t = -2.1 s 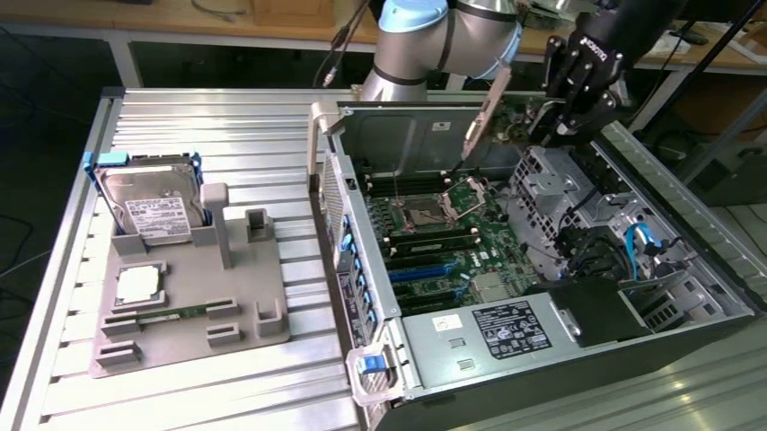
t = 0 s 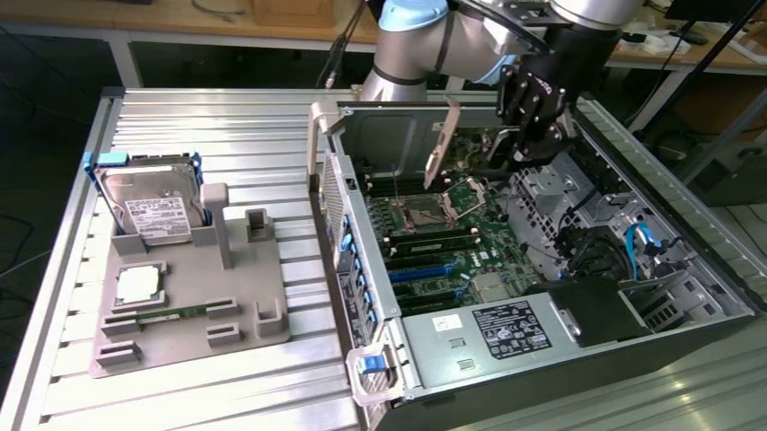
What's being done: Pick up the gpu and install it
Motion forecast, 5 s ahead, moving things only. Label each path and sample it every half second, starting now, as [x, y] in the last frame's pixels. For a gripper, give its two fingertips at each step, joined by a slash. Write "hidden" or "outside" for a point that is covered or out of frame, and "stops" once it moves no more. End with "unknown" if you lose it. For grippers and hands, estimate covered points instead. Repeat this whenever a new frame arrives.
graphics card with metal bracket: [469, 151] [459, 158] [455, 166] [453, 172] [451, 178] [449, 187] [447, 196] [445, 205] [441, 212] [433, 218] [428, 224]
gripper: [502, 156]/[509, 167] [495, 162]/[502, 173] [492, 169]/[498, 180] [489, 176]/[495, 187] [487, 181]/[493, 192] [485, 189]/[492, 200] [485, 197]/[491, 208] [485, 206]/[491, 217] [482, 211]/[488, 223] [472, 217]/[478, 228] [467, 222]/[472, 233]

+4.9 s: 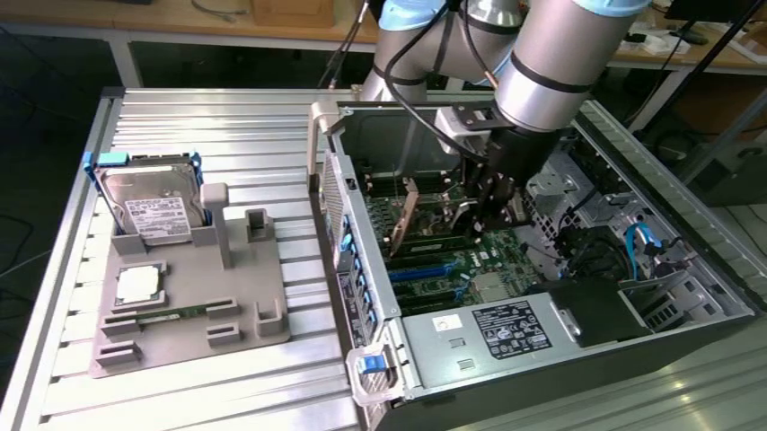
graphics card with metal bracket: [428, 224] [426, 226] [421, 232] [418, 237] [416, 242] [414, 246] [412, 250] [410, 252] stops
gripper: [467, 221]/[473, 232] [465, 228]/[470, 239] [457, 235]/[462, 247] [453, 239]/[458, 251] [449, 244]/[454, 255] [447, 247]/[452, 259] [444, 251]/[449, 263] [442, 255]/[446, 266] [441, 254]/[445, 266] stops

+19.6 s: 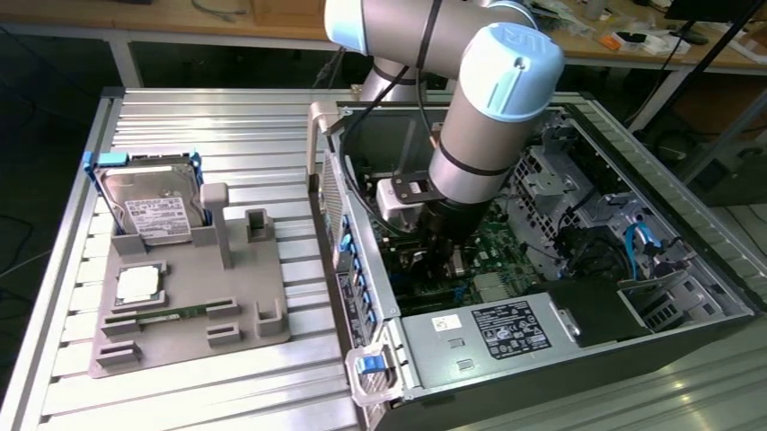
gripper: [421, 267]/[425, 278] [420, 268]/[424, 280] [419, 268]/[424, 280] [420, 268]/[424, 280] [419, 268]/[424, 280] [418, 265]/[425, 282] [419, 263]/[426, 282] [420, 260]/[427, 279] [423, 256]/[430, 275] [425, 252]/[432, 272] [427, 249]/[435, 268]

